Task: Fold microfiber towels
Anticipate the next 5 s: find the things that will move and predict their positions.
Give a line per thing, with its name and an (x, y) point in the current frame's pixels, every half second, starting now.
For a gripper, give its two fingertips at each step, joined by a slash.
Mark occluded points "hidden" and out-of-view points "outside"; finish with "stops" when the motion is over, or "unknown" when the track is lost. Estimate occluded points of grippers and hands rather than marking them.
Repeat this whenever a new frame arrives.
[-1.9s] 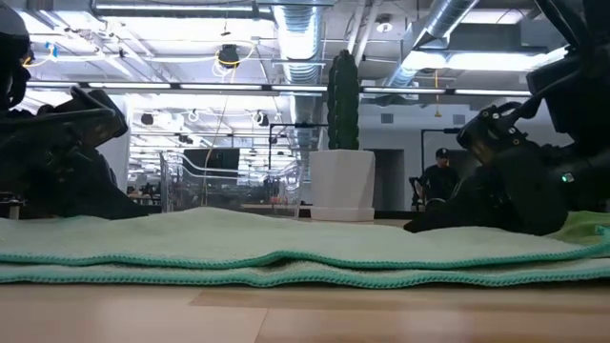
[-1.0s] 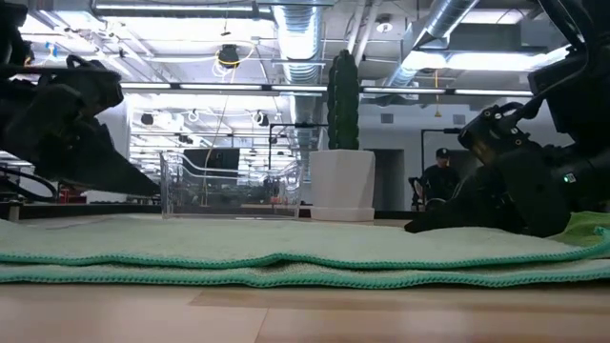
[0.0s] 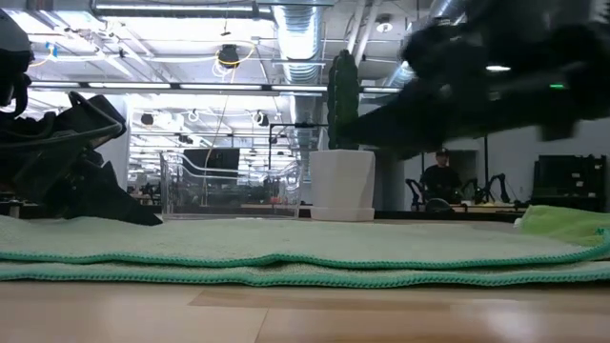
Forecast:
robot's left gripper: (155, 233)/(155, 233) (156, 232)/(156, 232) (155, 212)/(155, 212) (189, 169)/(189, 169) (201, 232)/(201, 232) (200, 233)/(200, 233) (200, 233)/(200, 233) (203, 229)/(203, 229) stops
robot's right gripper: (329, 139)/(329, 139) (276, 226)/(276, 226) (278, 236)/(278, 236) (277, 232)/(277, 232) (282, 185)/(282, 185) (383, 186)/(383, 186) (396, 238)/(396, 238) (413, 179)/(411, 181) (439, 182)/(429, 185) (457, 242)/(444, 238) (455, 219)/(454, 219)

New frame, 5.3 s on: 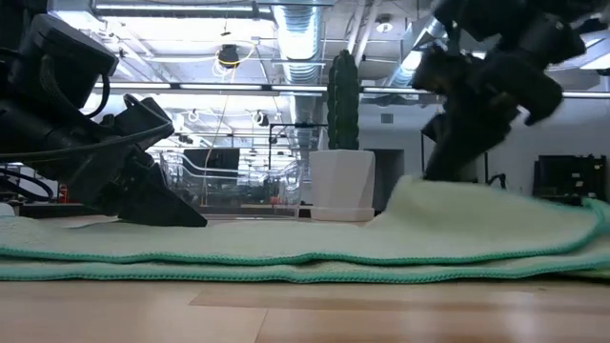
pale mint towel with teal edging: (309, 242) (301, 237) (280, 235) (262, 239) (262, 240) (265, 240) (265, 240) (265, 240) (265, 240) (259, 242) (259, 246)
robot's right gripper: (423, 181)/(422, 181) (365, 183)/(364, 183) (323, 188)/(323, 188) (316, 198)/(316, 198) (310, 194)/(310, 194) (299, 186)/(302, 187) (365, 126)/(371, 137) (545, 162)/(551, 164) (521, 218)/(522, 219) (403, 170)/(403, 184) (357, 114)/(352, 124)

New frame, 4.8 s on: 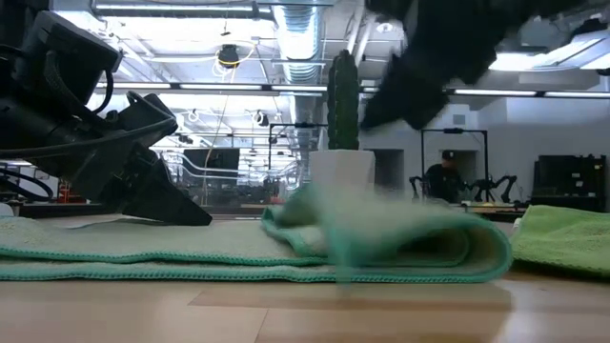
pale mint towel with teal edging: (259, 246) (259, 247) (259, 247) (255, 245) (249, 244) (242, 243) (233, 245) stops
robot's right gripper: (365, 103)/(357, 121) (315, 133)/(307, 142) (283, 196)/(274, 196) (287, 214)/(277, 213) (286, 218)/(285, 218) (282, 202)/(282, 202) (289, 212)/(285, 212) (292, 130)/(290, 138) (285, 213)/(287, 214) (271, 162)/(273, 165) (295, 156)/(297, 160)

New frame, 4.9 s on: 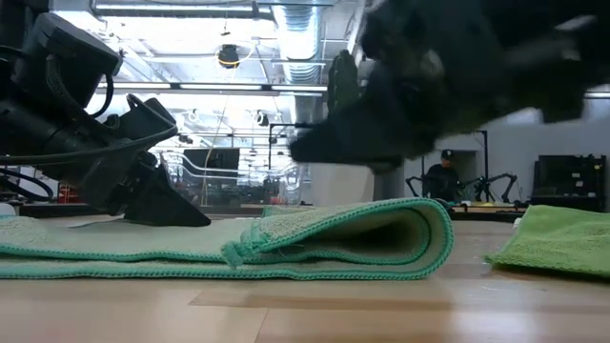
robot's left gripper: (208, 225)/(208, 225) (210, 224)/(210, 224) (211, 224)/(211, 224) (210, 224)/(210, 224) (209, 226)/(209, 226) (210, 226)/(210, 226) (230, 182)/(230, 182) (179, 168)/(179, 168) (143, 201)/(142, 202) (132, 232)/(123, 239) (128, 228)/(126, 228)
robot's right gripper: (292, 152)/(294, 157) (271, 205)/(274, 210) (279, 88)/(280, 98) (341, 198)/(340, 203) (323, 88)/(321, 102) (308, 227)/(310, 226) (308, 240)/(310, 239) (306, 197)/(308, 199) (310, 98)/(311, 110) (320, 107)/(320, 116) (305, 125)/(309, 132)

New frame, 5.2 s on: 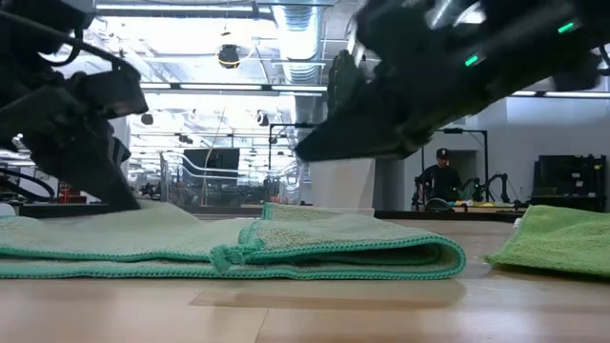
pale mint towel with teal edging: (232, 244) (230, 243) (222, 231) (204, 204) (260, 219) (278, 226) (282, 228) (287, 230) (294, 230) stops
robot's left gripper: (136, 210)/(135, 210) (143, 203)/(143, 203) (149, 197)/(149, 197) (207, 127)/(207, 126) (243, 118)/(243, 118) (268, 148)/(269, 148) (295, 156)/(295, 155) (302, 175)/(302, 175) (326, 194)/(326, 194) (323, 206)/(330, 203) (321, 184)/(339, 181)
robot's right gripper: (295, 155)/(300, 158) (284, 177)/(288, 177) (278, 224)/(282, 222) (278, 226)/(281, 225) (278, 226)/(281, 225) (275, 216)/(278, 215) (308, 168)/(311, 167) (358, 215)/(360, 212) (353, 238)/(355, 235) stops

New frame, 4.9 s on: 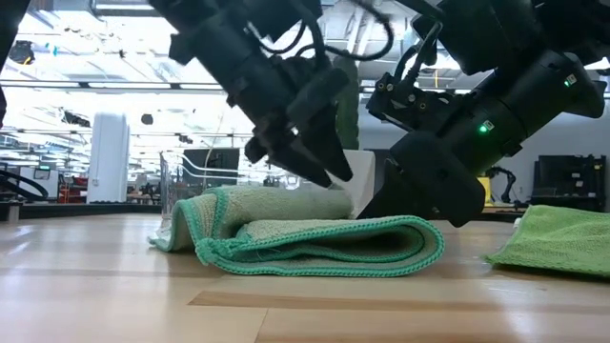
pale mint towel with teal edging: (294, 232) (294, 232) (293, 232) (295, 232) (298, 232) (304, 227) (308, 224) (312, 226) (314, 229) (315, 230) (319, 234)
robot's left gripper: (327, 183)/(345, 178) (259, 129)/(270, 119) (189, 219)/(197, 212) (159, 238)/(157, 242) (165, 244)/(163, 247) (242, 173)/(242, 173) (279, 149)/(279, 149) (312, 119)/(313, 117) (328, 115)/(334, 93) (295, 155)/(299, 154) (285, 197)/(287, 199)
robot's right gripper: (354, 239)/(356, 236) (354, 239)/(356, 236) (353, 239)/(355, 236) (351, 238)/(353, 235) (350, 237)/(352, 234) (349, 237)/(351, 234) (348, 225)/(351, 223) (373, 183)/(375, 182) (409, 166)/(409, 167) (351, 112)/(354, 121) (394, 175)/(391, 183)

